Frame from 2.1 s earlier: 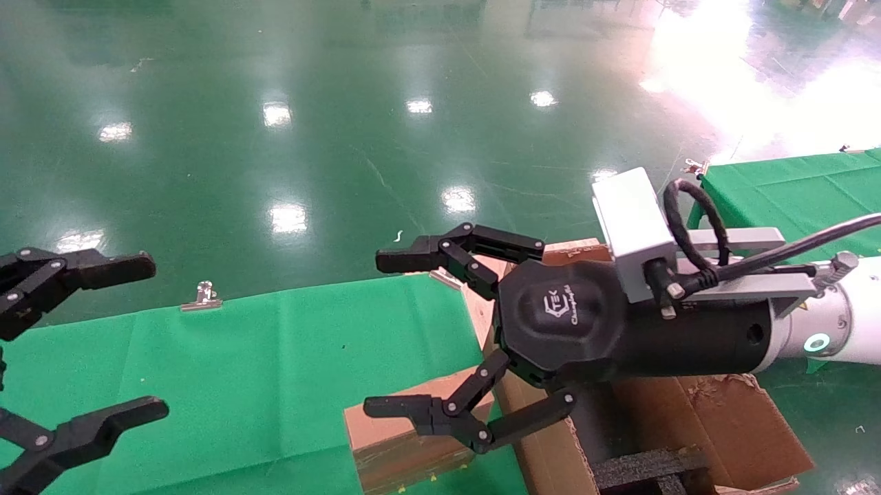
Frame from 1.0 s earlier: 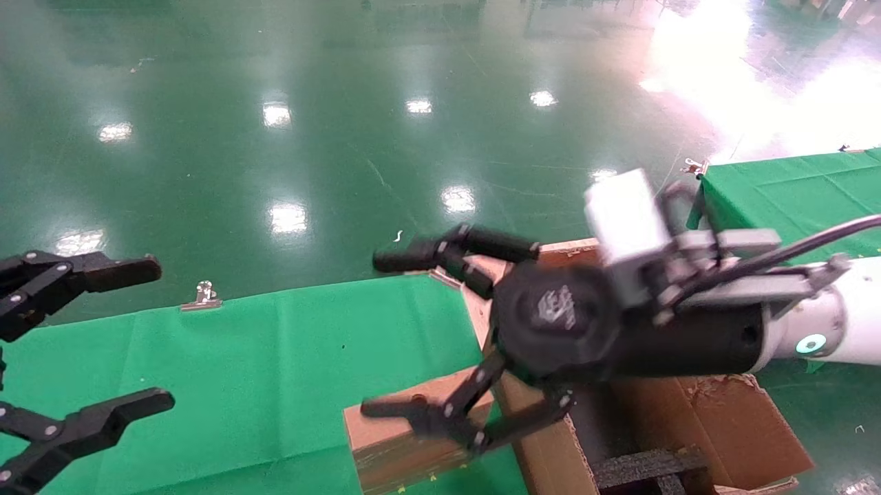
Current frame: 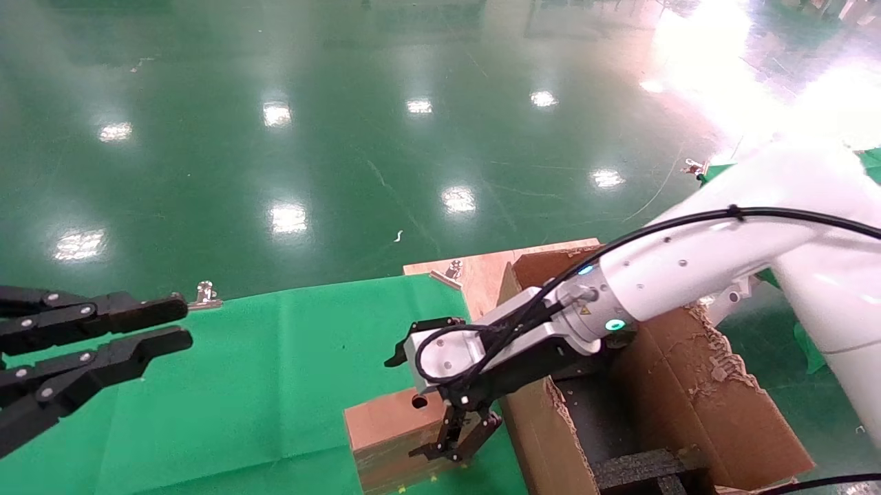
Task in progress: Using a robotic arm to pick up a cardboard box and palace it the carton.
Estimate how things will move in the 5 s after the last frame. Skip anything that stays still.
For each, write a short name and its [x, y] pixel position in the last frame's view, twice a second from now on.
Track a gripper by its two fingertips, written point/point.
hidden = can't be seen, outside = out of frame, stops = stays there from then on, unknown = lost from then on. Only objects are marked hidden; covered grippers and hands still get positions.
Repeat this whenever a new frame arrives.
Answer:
small brown cardboard box: [418, 433] [418, 433] [418, 433] [419, 435] [420, 429] [459, 368] [525, 275] [599, 218] [680, 290] [673, 290] [695, 304]
robot's left gripper: [117, 345]/[112, 314] [117, 333]/[116, 325] [117, 335]/[115, 322] [114, 356]/[107, 305] [101, 388]/[88, 285] [89, 404]/[76, 277] stops
robot's right gripper: [416, 441]/[396, 371] [442, 439]/[413, 379] [444, 441]/[415, 383] [437, 436]/[415, 390] [426, 419]/[416, 397] [428, 297]/[423, 282] [490, 200]/[488, 184] [627, 204]/[628, 190] [692, 266]/[695, 254] [691, 270]/[695, 259] [714, 280]/[722, 274]

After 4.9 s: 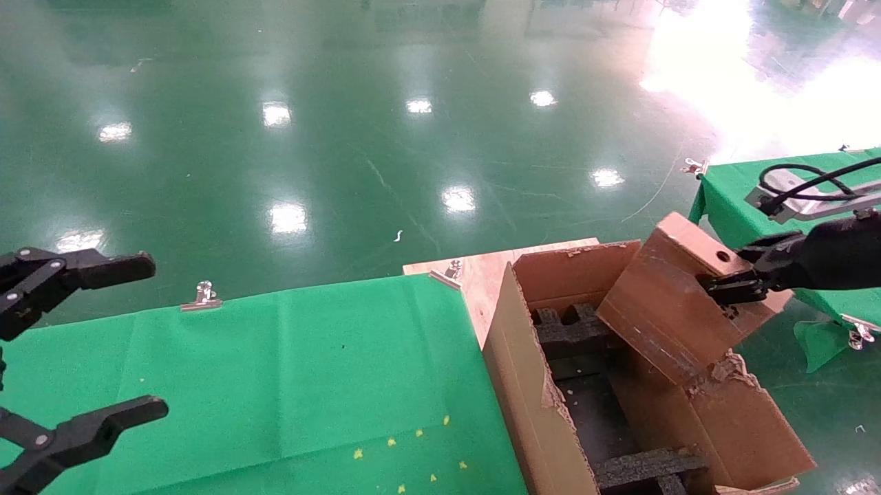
small brown cardboard box: [691, 298] [710, 325] [709, 326] [706, 346] [690, 351] [674, 363] [664, 376] [659, 383] [655, 388] stops
robot's right gripper: [709, 277]/[716, 270] [722, 291]/[732, 289] [726, 301]/[736, 299] [718, 318]/[727, 316] [698, 324]/[706, 322] [672, 338]/[680, 336] [657, 358]/[665, 356] [648, 376]/[655, 374] [645, 383]/[651, 381] [641, 380]/[653, 377] [629, 363]/[656, 356]

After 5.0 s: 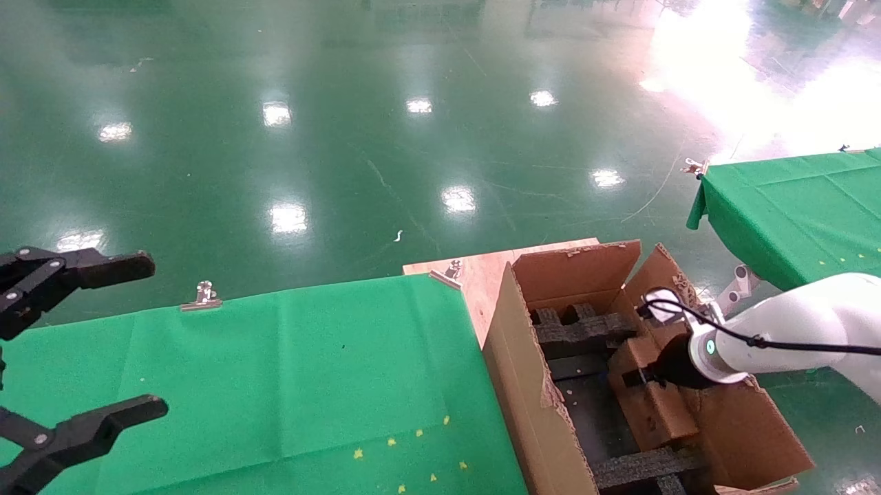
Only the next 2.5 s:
robot's right gripper: [629, 363]/[656, 356] [581, 266]/[623, 257] [520, 211]/[565, 201] [499, 230]/[541, 216] [447, 274]/[483, 245] [404, 314]/[430, 265]

